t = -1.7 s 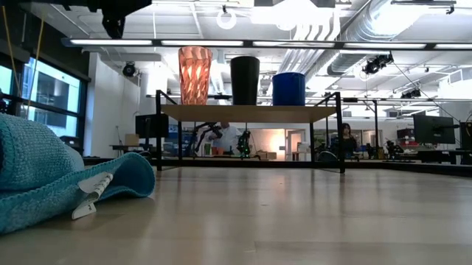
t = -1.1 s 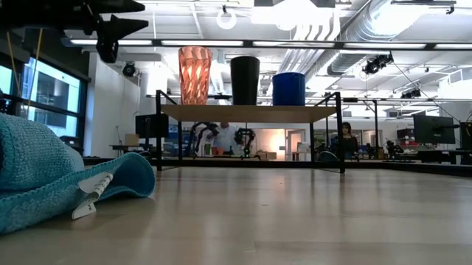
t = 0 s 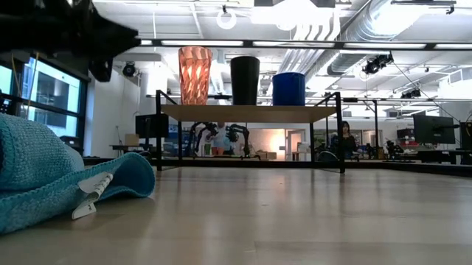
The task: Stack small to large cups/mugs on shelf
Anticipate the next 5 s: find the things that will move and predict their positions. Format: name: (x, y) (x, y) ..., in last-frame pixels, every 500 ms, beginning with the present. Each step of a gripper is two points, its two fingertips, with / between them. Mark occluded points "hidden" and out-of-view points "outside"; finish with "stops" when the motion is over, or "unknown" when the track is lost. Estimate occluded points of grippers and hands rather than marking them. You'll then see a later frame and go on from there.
robot's left gripper: (144, 30)/(142, 23) (141, 61)/(139, 56) (140, 58)/(139, 56) (141, 52)/(140, 50) (128, 1)/outside outside outside (110, 11)/(108, 9) (112, 8)/(110, 6) outside outside
robot's right gripper: outside outside outside outside/(347, 2) outside outside outside outside outside outside outside

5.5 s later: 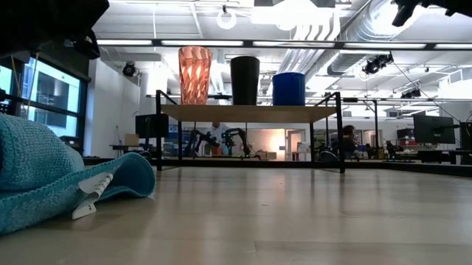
robot's right gripper: outside outside outside outside outside outside outside outside/(376, 1) (380, 10)/(370, 18) (389, 25)/(376, 34) (390, 42)/(378, 51)

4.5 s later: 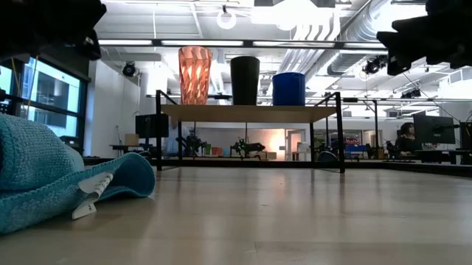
robot's left gripper: outside outside outside (111, 25)/(108, 24) (113, 41)/(110, 39) stops
robot's right gripper: (390, 26)/(377, 35) (390, 42)/(378, 51) (391, 51)/(379, 60) (381, 60)/(372, 67) stops

